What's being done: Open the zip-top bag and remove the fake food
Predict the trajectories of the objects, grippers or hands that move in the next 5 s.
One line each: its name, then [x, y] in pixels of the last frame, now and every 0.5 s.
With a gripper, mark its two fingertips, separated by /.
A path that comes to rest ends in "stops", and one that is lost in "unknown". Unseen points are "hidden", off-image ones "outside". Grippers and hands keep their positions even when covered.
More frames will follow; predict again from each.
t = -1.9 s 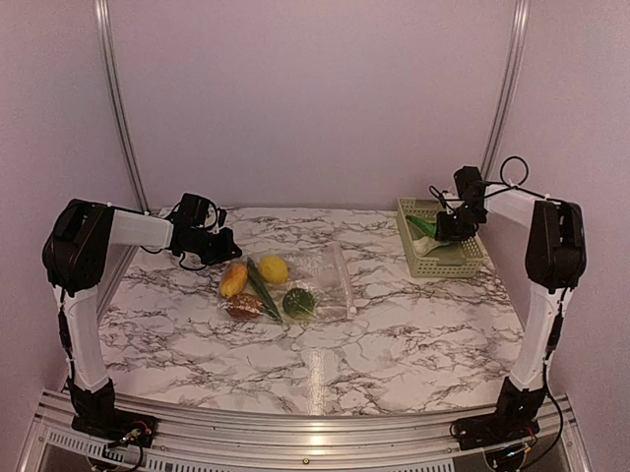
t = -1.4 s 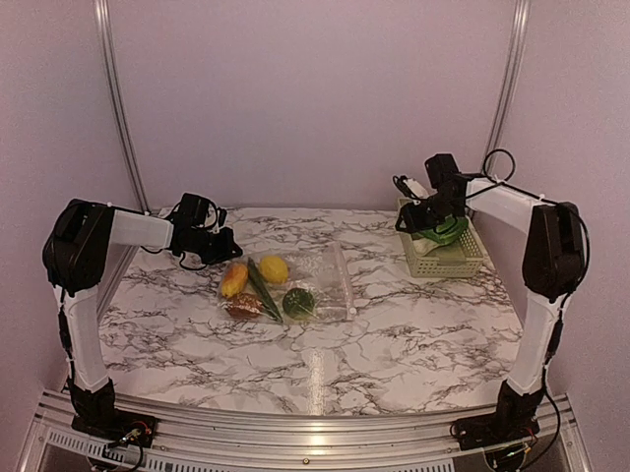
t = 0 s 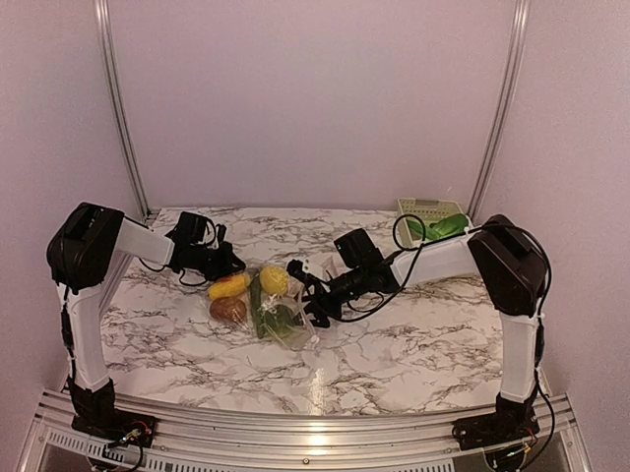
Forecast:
clear zip-top bag: [273, 301] [264, 308] [262, 308] [264, 298] [265, 294] [266, 293] [266, 293] [266, 293] [267, 294] [272, 296] [283, 299]
round green and yellow fruit: [280, 321] [277, 321] [278, 315] [314, 301] [383, 252] [433, 211] [424, 217] stops
yellow lemon: [275, 280] [272, 284] [272, 284] [265, 280] [262, 278] [262, 277] [262, 277] [262, 277] [262, 277] [266, 280] [284, 279]
dark green cucumber: [256, 306] [254, 309] [254, 309] [250, 302] [248, 300] [248, 300] [248, 300] [248, 300] [249, 300] [253, 303] [274, 305]
orange-yellow mango: [228, 286] [226, 292] [225, 294] [219, 293] [217, 292] [217, 291] [217, 291] [217, 291] [217, 292] [220, 294] [241, 300]
brown potato: [227, 310] [228, 315] [229, 316] [227, 312] [226, 311] [226, 311] [226, 311] [226, 311] [227, 311] [231, 314] [254, 318]
robot's left gripper: [244, 267]/[244, 267] [241, 276]/[241, 276] [240, 276]/[240, 276] [228, 272]/[228, 272] [226, 271]/[226, 271] [226, 270]/[226, 270] [226, 270]/[226, 270] [226, 269]/[226, 269] [226, 271]/[226, 271] [232, 274]/[232, 274] [261, 280]/[261, 280]
robot's right gripper: [294, 322]/[298, 300] [279, 339]/[285, 311] [276, 328]/[281, 311] [313, 312]/[321, 296] [391, 232]/[407, 227] [423, 216]/[439, 216] [417, 210]/[440, 211] [363, 228]/[374, 227] [322, 267]/[325, 267] [305, 285]/[308, 286] [290, 284]/[302, 288]

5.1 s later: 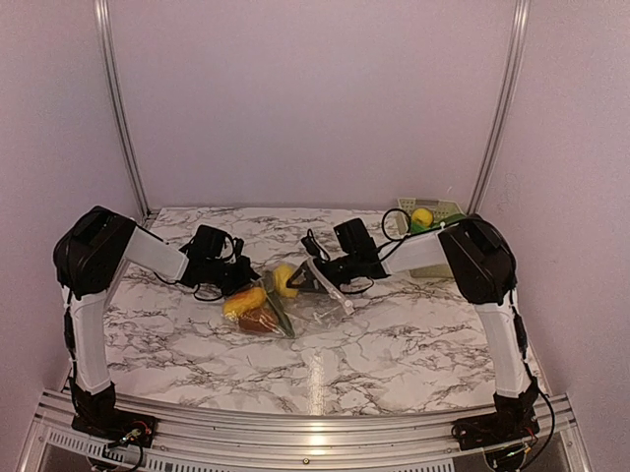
clear zip-top bag: [285, 299] [291, 290] [288, 289] [283, 281] [282, 278] [282, 278] [282, 278] [286, 283] [277, 293] [271, 298] [269, 301]
yellow lemon: [286, 279] [283, 266] [308, 268] [355, 252] [441, 228] [451, 251] [450, 256] [450, 256] [450, 256] hidden hidden
dark green cucumber: [278, 305] [290, 294] [284, 295] [275, 292] [273, 291] [273, 291] [273, 291] [274, 294] [273, 298] [272, 302] [275, 305]
orange-yellow mango: [244, 301] [261, 304] [252, 301] [240, 295] [238, 294] [238, 294] [238, 294] [240, 295] [240, 295] [239, 300] [238, 303]
brown potato: [257, 319] [278, 315] [269, 314] [258, 309] [256, 308] [256, 308] [256, 308] [257, 310] [253, 314] [252, 319] [253, 322]
robot's left gripper: [263, 282]/[263, 282] [280, 284]/[280, 284] [253, 279]/[253, 279] [237, 271]/[237, 271] [236, 271]/[236, 271] [236, 271]/[236, 271] [237, 270]/[237, 270] [242, 269]/[242, 269] [249, 264]/[249, 264] [250, 281]/[250, 281] [249, 277]/[249, 277]
robot's right gripper: [288, 285]/[300, 289] [277, 270]/[291, 271] [304, 280]/[315, 280] [347, 268]/[358, 268] [440, 223]/[452, 227] [450, 229]/[469, 236] [396, 223]/[406, 224] [327, 264]/[332, 264] [296, 286]/[301, 288] [273, 295]/[281, 297] [266, 289]/[274, 289]

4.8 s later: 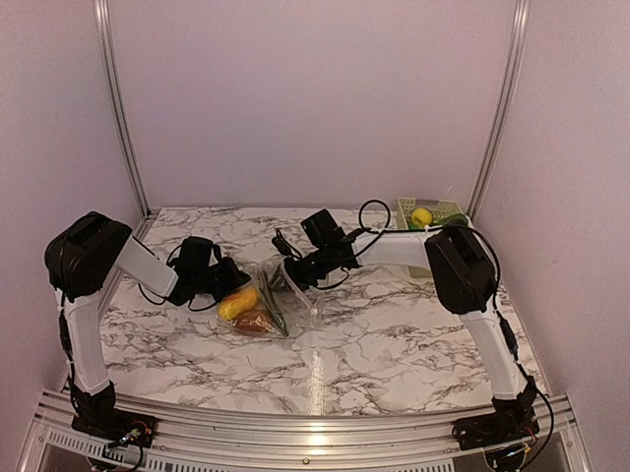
clear zip-top bag: [269, 300] [269, 303] [273, 302] [277, 299] [274, 302] [268, 307] [274, 308] [280, 293] [286, 279] [282, 279] [274, 279]
dark green cucumber: [272, 304] [279, 306] [295, 302] [312, 294] [304, 300] [294, 304] [282, 290] [300, 275] [319, 261] [326, 266] [353, 257]
orange-yellow mango: [238, 303] [239, 303] [239, 302] [237, 300] [233, 300] [227, 300] [228, 298] [235, 297] [241, 295] [235, 292] [226, 289]
brown potato: [252, 322] [254, 323] [256, 320] [253, 315] [248, 316] [240, 318] [240, 316] [249, 313] [258, 309] [253, 307] [246, 304]
robot's left gripper: [249, 278]/[249, 278] [252, 274]/[252, 274] [240, 266]/[240, 266] [234, 264]/[234, 264] [232, 266]/[232, 266] [232, 267]/[232, 267] [238, 262]/[238, 262] [232, 266]/[232, 266] [233, 262]/[233, 262] [233, 258]/[233, 258] [217, 259]/[217, 259]
robot's right gripper: [269, 290]/[275, 290] [257, 292]/[271, 289] [287, 304]/[297, 298] [313, 306]/[322, 301] [319, 325]/[332, 316] [314, 334]/[320, 328] [302, 314]/[311, 306] [321, 314]/[324, 311] [353, 285]/[356, 282] [318, 302]/[321, 301] [365, 305]/[368, 304]

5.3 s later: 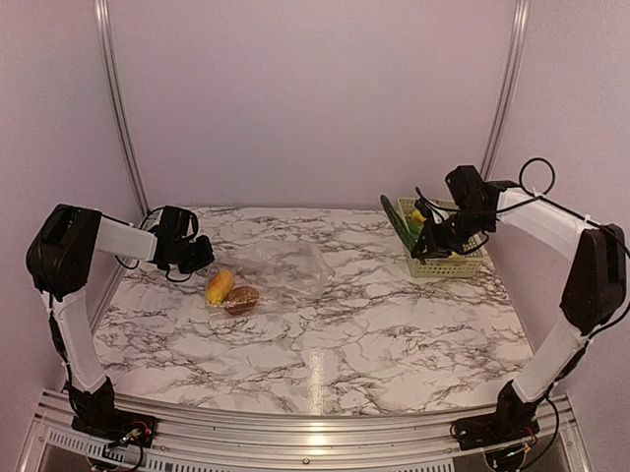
clear zip-top bag: [268, 277] [270, 279] [277, 284] [281, 290] [281, 299] [279, 303] [282, 306] [290, 310] [300, 311] [306, 309] [310, 306]
dark green cucumber: [402, 228] [450, 219] [440, 235] stops
orange-yellow mango: [219, 286] [221, 286] [226, 287] [230, 289] [235, 297] [244, 299] [246, 300] [256, 306] [282, 304] [289, 301] [301, 300]
brown potato: [240, 300] [241, 300] [244, 302] [247, 306] [252, 314] [258, 318] [258, 320] [265, 328] [289, 335] [296, 331] [305, 328]
robot's left gripper: [213, 258]/[213, 258] [215, 257]/[215, 257] [226, 253]/[226, 253] [231, 255]/[231, 255] [236, 263]/[236, 263] [257, 267]/[257, 267] [237, 265]/[251, 251] [227, 307]/[242, 301] [270, 314]/[275, 312] [278, 313]/[278, 313] [293, 309]/[293, 309]
robot's right gripper: [413, 255]/[416, 256] [453, 245]/[462, 247] [429, 215]/[441, 217] [353, 273]/[357, 274] [317, 295]/[320, 296] [288, 298]/[292, 301] [292, 306]/[297, 310] [294, 313]/[299, 314] [291, 314]/[298, 314] [299, 301]/[311, 303] [297, 299]/[314, 304]

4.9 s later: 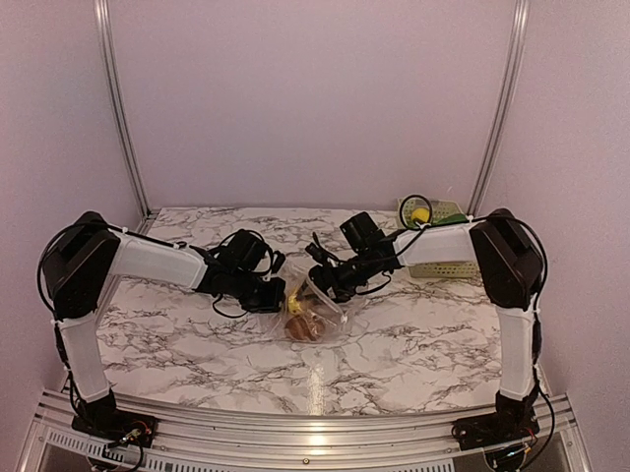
clear zip-top bag: [310, 306] [313, 310] [300, 303] [311, 305] [308, 303] [304, 302] [303, 303] [296, 295] [294, 289] stops
orange-yellow mango: [298, 300] [317, 301] [339, 301] [356, 304] [353, 303] [348, 304] [346, 306] [365, 286] [423, 243] [461, 224] [459, 243]
brown potato: [304, 327] [310, 328] [289, 323] [300, 322] [299, 317] [297, 316] [296, 315] [287, 310] [283, 305] stops
robot's left gripper: [290, 308]/[290, 308] [300, 309]/[300, 309] [252, 299]/[252, 299] [256, 293]/[256, 293] [257, 291]/[257, 291] [250, 289]/[250, 289] [250, 290]/[250, 290] [241, 287]/[241, 287] [237, 282]/[237, 282] [239, 279]/[239, 279] [241, 278]/[241, 278]
robot's right gripper: [297, 298]/[313, 303] [302, 303]/[314, 307] [327, 305]/[338, 307] [344, 310]/[355, 310] [348, 306]/[359, 308] [341, 306]/[355, 306] [346, 317]/[358, 313] [365, 300]/[376, 296] [420, 249]/[432, 251] [454, 229]/[470, 231] [439, 223]/[456, 224]

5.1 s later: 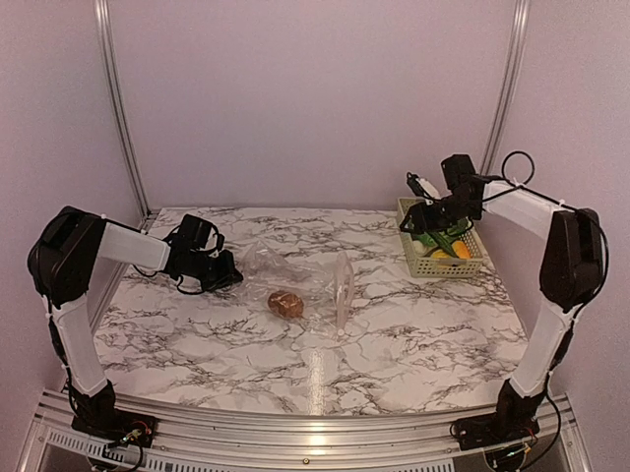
clear zip-top bag: [297, 288] [297, 290] [292, 291] [282, 295] [269, 307] [273, 305] [264, 285] [260, 282] [257, 277] [257, 275] [266, 268]
brown potato: [285, 304] [287, 305] [283, 306] [275, 308] [275, 313] [296, 317] [343, 295] [406, 241] [451, 221] [442, 211] [439, 211]
robot's left gripper: [241, 278]/[241, 278] [242, 281]/[242, 281] [244, 283]/[244, 283] [246, 289]/[246, 289] [255, 296]/[255, 296] [242, 294]/[242, 294] [213, 288]/[213, 288] [209, 278]/[209, 278] [206, 270]/[206, 270] [208, 268]/[208, 268] [217, 251]/[222, 247]
robot's right gripper: [402, 229]/[415, 228] [346, 288]/[351, 287] [307, 300]/[315, 299] [280, 293]/[292, 289] [258, 327]/[272, 313] [282, 334]/[293, 320] [334, 312]/[347, 302] [405, 227]/[420, 228] [439, 222]/[454, 226] [434, 202]/[452, 206] [431, 192]/[453, 196]

